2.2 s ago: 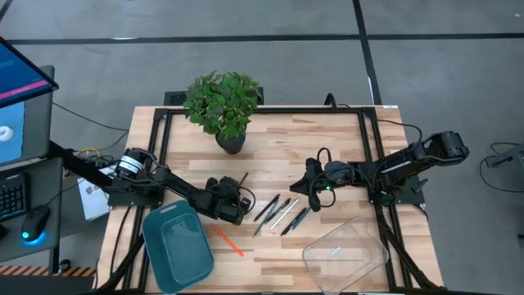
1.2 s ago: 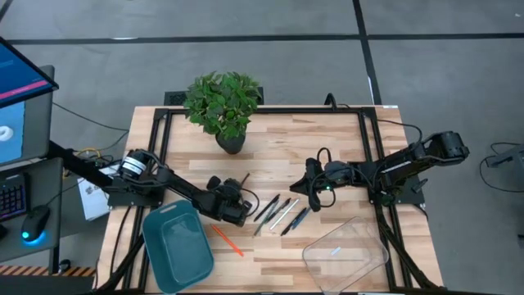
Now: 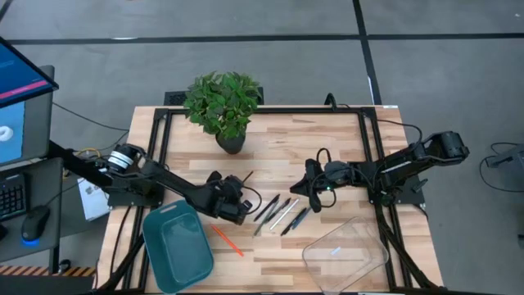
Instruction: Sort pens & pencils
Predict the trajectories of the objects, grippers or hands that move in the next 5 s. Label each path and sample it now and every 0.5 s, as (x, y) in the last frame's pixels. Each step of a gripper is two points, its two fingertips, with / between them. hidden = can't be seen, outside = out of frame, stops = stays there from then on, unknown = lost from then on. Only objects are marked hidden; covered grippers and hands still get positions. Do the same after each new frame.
dark pencil: (240, 186) (237, 179) (228, 170) (218, 182) (197, 206) (185, 223) (183, 235) (185, 240) (189, 244) stops
robot's left gripper: (241, 184)/(241, 185) (239, 177)/(240, 177) (230, 168)/(231, 169) (219, 181)/(219, 182) (198, 206)/(198, 207) (185, 224)/(185, 225) (185, 238)/(185, 239) (186, 240)/(185, 242) (188, 237)/(186, 241) (207, 202)/(207, 206) (213, 165)/(215, 168)
robot's right gripper: (290, 191)/(290, 188) (290, 191)/(290, 188) (290, 191)/(290, 188) (290, 191)/(290, 188) (289, 190)/(289, 187) (288, 189)/(288, 186) (287, 188)/(287, 185) (287, 187)/(287, 185) (287, 187)/(287, 185) (286, 182)/(286, 179) (286, 172)/(286, 169)

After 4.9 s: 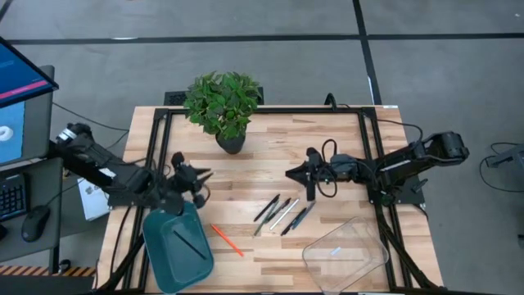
robot's left gripper: (211, 169)/(213, 172) (220, 165)/(222, 168) (224, 167)/(226, 170) stops
robot's right gripper: (286, 174)/(286, 171) (288, 175)/(289, 172) (289, 189)/(289, 186) (284, 184)/(284, 182) (277, 191)/(277, 188) (271, 202)/(270, 199) (273, 203)/(272, 200) (276, 203)/(275, 201) (270, 199)/(270, 197) (270, 199)/(270, 196) (262, 194)/(262, 191)

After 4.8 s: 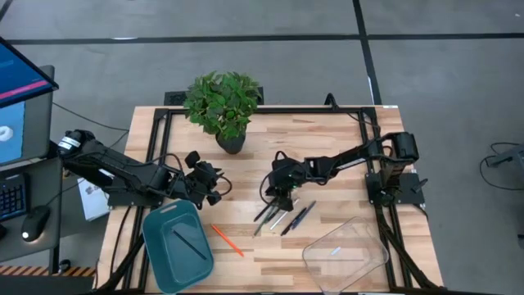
robot's right gripper: (265, 194)/(265, 191) (264, 198)/(263, 196) (263, 197)/(262, 194) (264, 198)/(263, 196) (259, 193)/(258, 190) (265, 203)/(263, 201) (264, 202)/(264, 201) (265, 203)/(261, 198) (266, 196)/(263, 187) (275, 194)/(273, 187) (278, 199)/(276, 194)

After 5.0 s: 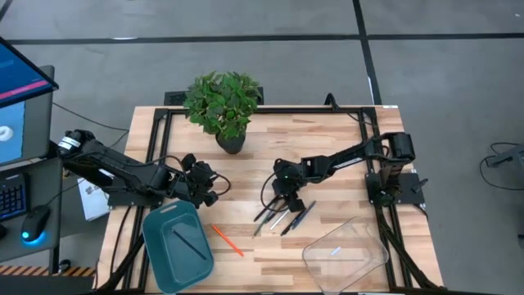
black pen: (267, 207) (263, 206) (257, 199) (257, 199) (257, 199) (256, 201) (256, 201) (255, 200) (251, 199) (245, 197) (247, 191)
robot's right gripper: (278, 199)/(276, 194) (274, 200)/(272, 195) (270, 201)/(268, 196) (269, 201)/(267, 195) (269, 200)/(267, 196) (268, 200)/(268, 196) (268, 200)/(267, 196) (267, 198)/(266, 195) (262, 197)/(261, 194) (256, 195)/(256, 192) (261, 189)/(260, 186)

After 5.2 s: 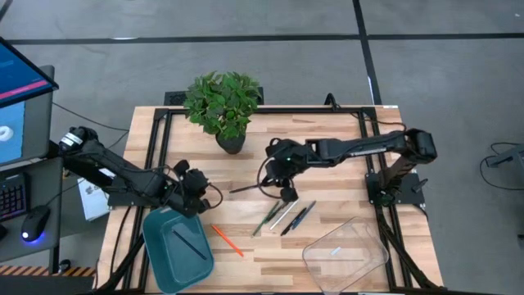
black pen: (250, 188) (256, 200) (279, 212) (300, 225) (318, 229) (332, 233) (340, 241) (343, 247) stops
robot's left gripper: (209, 179)/(210, 182) (209, 179)/(211, 182) (211, 180)/(212, 183) (211, 180)/(213, 183) (214, 180)/(216, 183) (216, 181)/(218, 184) (216, 181)/(218, 184) (218, 181)/(220, 184) (220, 182)/(222, 186) stops
robot's right gripper: (264, 186)/(263, 182) (272, 198)/(271, 194) (297, 208)/(295, 204) (317, 220)/(316, 216) (335, 227)/(334, 222) (349, 234)/(349, 230) (357, 245)/(357, 241) (361, 251)/(361, 246) (361, 252)/(362, 246) (342, 230)/(343, 225) (322, 201)/(323, 196)

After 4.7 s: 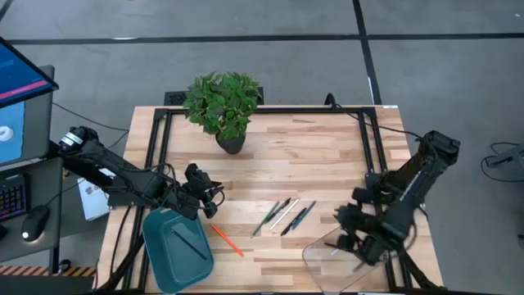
robot's right gripper: (333, 214)/(335, 209) (320, 191)/(322, 186) (310, 205)/(310, 200) (304, 206)/(303, 201) (295, 211)/(294, 206) (294, 204)/(293, 199) (293, 198)/(292, 193) (291, 202)/(290, 197) (287, 201)/(286, 197) stops

